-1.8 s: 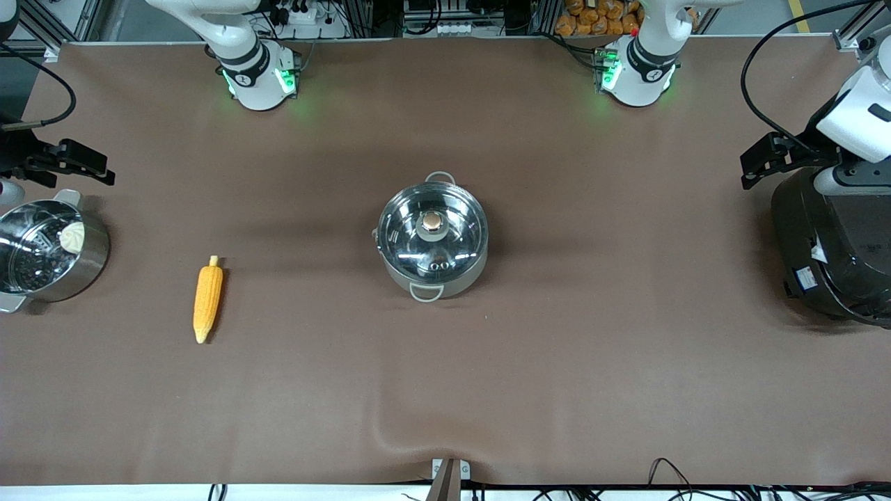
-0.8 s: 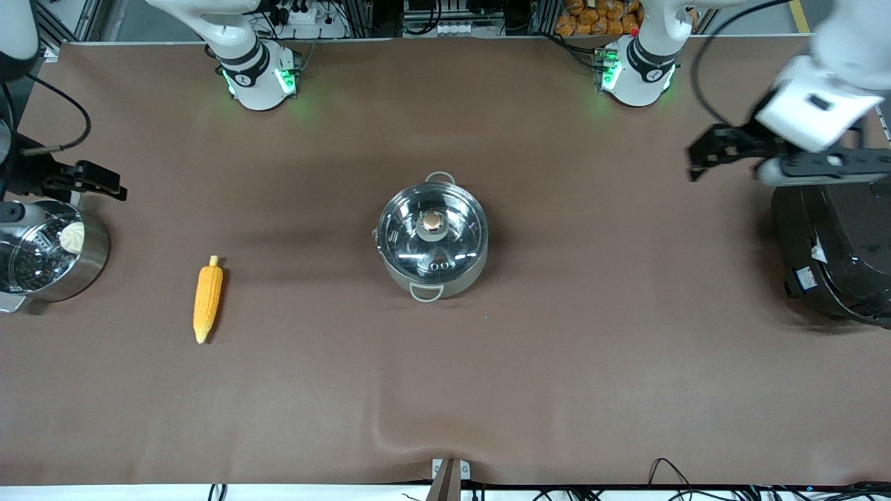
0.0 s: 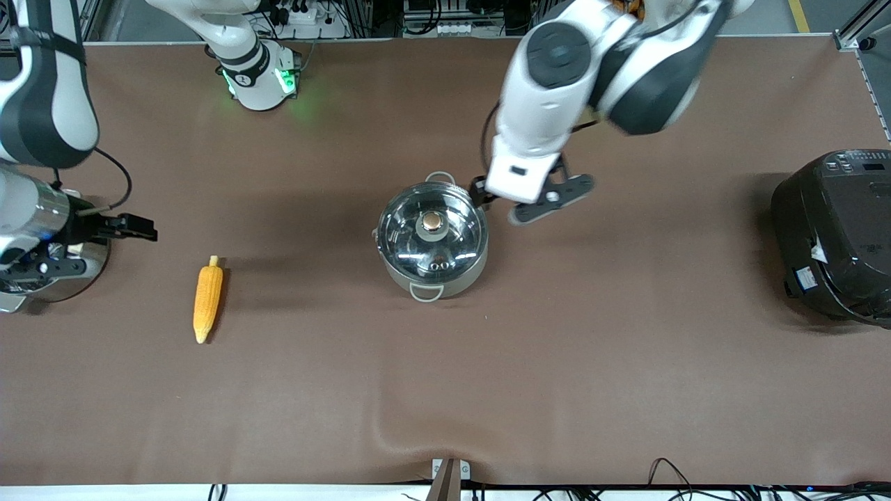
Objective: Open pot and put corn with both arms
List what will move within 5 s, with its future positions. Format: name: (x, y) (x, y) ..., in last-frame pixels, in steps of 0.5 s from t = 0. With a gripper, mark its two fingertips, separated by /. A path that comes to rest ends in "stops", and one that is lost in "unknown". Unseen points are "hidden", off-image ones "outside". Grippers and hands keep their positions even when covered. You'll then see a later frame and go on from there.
yellow corn cob: (207, 299) (207, 299) (207, 299) (207, 299) (206, 299) (200, 293) (202, 274) (225, 255) (257, 247) (275, 243) (308, 241)
glass pot lid with knob: (433, 231) (433, 231) (433, 231) (433, 231) (433, 231) (433, 231) (433, 231) (433, 231) (433, 231) (433, 230) (465, 230)
robot's left gripper: (486, 205)/(530, 185) (438, 226)/(477, 204) (427, 232)/(464, 210) (417, 237)/(453, 216) (417, 236)/(449, 217) (417, 235)/(447, 217) (418, 235)/(445, 219) (419, 234)/(443, 219) (420, 230)/(438, 220) (420, 230)/(438, 219) (439, 226)/(459, 213)
robot's right gripper: (107, 240)/(154, 236) (144, 276)/(185, 272) (172, 294)/(210, 291) (186, 294)/(222, 291) (201, 296)/(217, 293) (191, 292)/(206, 287) (193, 271)/(209, 264) (216, 251)/(233, 242) (256, 243)/(272, 232) (269, 242)/(285, 230) (284, 240)/(299, 229)

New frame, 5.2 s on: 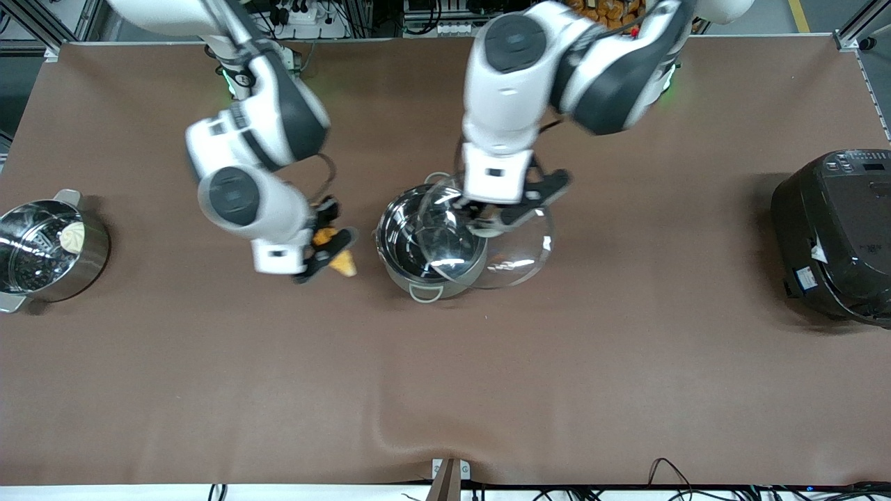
yellow corn cob: (326, 241) (409, 226) (425, 232) (427, 234) stops
glass pot lid with knob: (484, 230) (599, 233) (642, 239) (635, 247) (629, 254) stops
robot's left gripper: (474, 224)/(494, 210) (598, 226)/(620, 213) (640, 237)/(659, 227) (639, 246)/(656, 237) (626, 256)/(642, 247) (622, 257)/(638, 248) (620, 261)/(642, 248) (634, 265)/(667, 247) (676, 244)/(719, 228) (714, 227)/(763, 209) (719, 215)/(771, 200)
robot's right gripper: (315, 237)/(328, 225) (395, 229)/(405, 215) (414, 240)/(422, 226) (426, 236)/(434, 223) (423, 241)/(430, 229) (412, 251)/(430, 223) (367, 261)/(395, 231) (269, 273)/(310, 250) (163, 280)/(211, 265) (101, 217)/(155, 210) (84, 187)/(139, 185)

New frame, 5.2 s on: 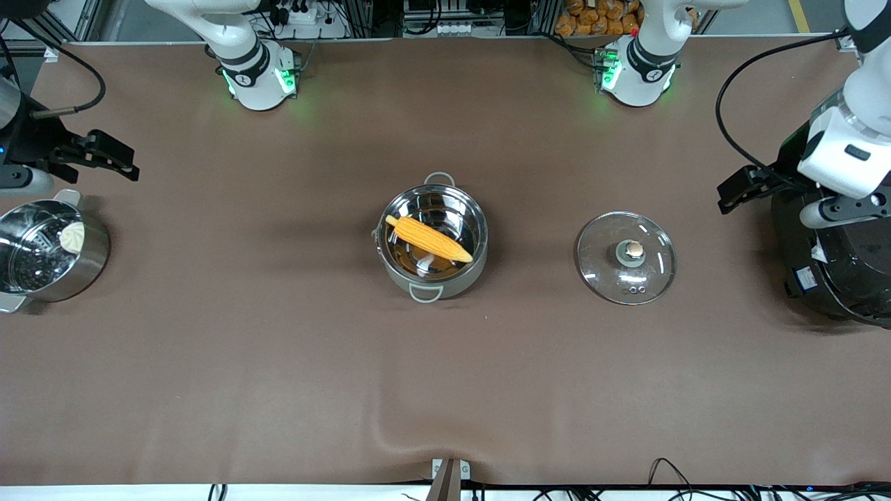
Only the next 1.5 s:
robot's left gripper: (725, 209)/(781, 199) (741, 191)/(800, 185) (748, 176)/(809, 173) (749, 175)/(810, 172)
robot's right gripper: (79, 178)/(136, 176) (63, 176)/(118, 176) stops

